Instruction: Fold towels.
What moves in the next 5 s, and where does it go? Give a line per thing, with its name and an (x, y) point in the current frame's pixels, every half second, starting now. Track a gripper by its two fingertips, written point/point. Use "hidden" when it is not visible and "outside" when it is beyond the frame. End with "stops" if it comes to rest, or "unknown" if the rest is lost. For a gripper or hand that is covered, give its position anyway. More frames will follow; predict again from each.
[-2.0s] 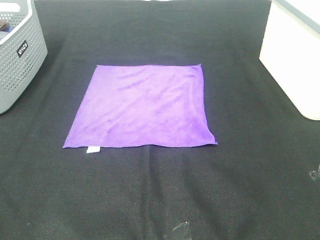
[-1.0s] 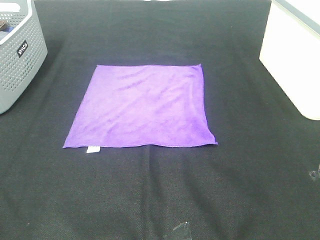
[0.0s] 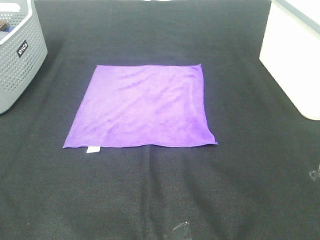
left gripper: outside outside outside outside outside (33, 80)/(0, 90) (50, 92)/(13, 104) (65, 105)/(27, 118) (75, 120)/(42, 132) (78, 125)/(48, 136) (78, 125)/(49, 136)
right gripper: outside outside outside outside (286, 80)/(319, 103) (263, 62)/(294, 88) (248, 69)/(280, 94) (235, 95)/(266, 114) (226, 117)/(255, 133) (213, 119)/(240, 135) (205, 117)/(232, 133)

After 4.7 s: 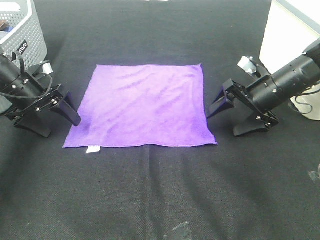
purple towel: (144, 106) (144, 106) (146, 106) (149, 107) (151, 108) (150, 109) (147, 111) (145, 112) (144, 106) (145, 101) (145, 101)
left gripper: (78, 125)/(49, 136) (81, 125)/(51, 137) (116, 133)/(86, 138) (110, 139)/(91, 142) (104, 144)/(96, 146) (100, 140)/(97, 141) (98, 128)/(95, 130) (98, 116)/(94, 117) (105, 96)/(102, 97) (110, 91)/(107, 92) (111, 87)/(108, 89)
right gripper: (207, 117)/(234, 134) (203, 117)/(230, 133) (182, 129)/(208, 135) (191, 134)/(208, 138) (201, 139)/(208, 140) (204, 132)/(208, 132) (204, 118)/(208, 118) (202, 104)/(206, 104) (195, 90)/(198, 89) (194, 82)/(197, 82) (193, 83)/(197, 84)

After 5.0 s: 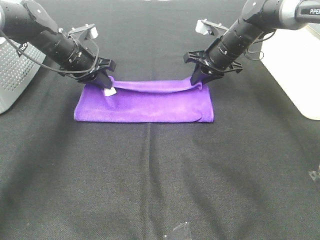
purple towel: (145, 101) (145, 104) (144, 104) (144, 104) (144, 104) (147, 104) (144, 103) (134, 101) (125, 99) (143, 100) (153, 103)
left gripper: (111, 87)/(108, 89) (110, 83)/(87, 83) (95, 83)/(67, 84) (85, 91)/(61, 99) (92, 94)/(70, 103) (110, 97)/(90, 103) (117, 95)/(103, 97) (110, 87)/(101, 89) (103, 80)/(99, 81) (142, 86)/(139, 87) (168, 86)/(159, 86)
right gripper: (193, 83)/(197, 84) (193, 81)/(215, 82) (202, 81)/(226, 81) (205, 85)/(230, 86) (205, 85)/(230, 86) (205, 85)/(230, 86) (207, 79)/(234, 80) (212, 69)/(240, 68) (217, 58)/(246, 57) (222, 42)/(251, 40) (225, 32)/(255, 31)

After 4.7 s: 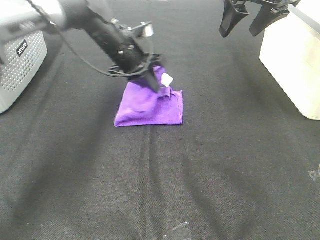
purple towel: (150, 103) (156, 103) (161, 104) stops
left gripper: (158, 90)/(155, 91) (177, 82)/(162, 83) (174, 63)/(150, 64) (115, 19)/(89, 17) outside outside outside outside outside outside outside
right gripper: (223, 37)/(253, 35) (226, 29)/(256, 28) (229, 23)/(260, 22) (234, 25)/(266, 23) outside outside outside outside outside outside outside

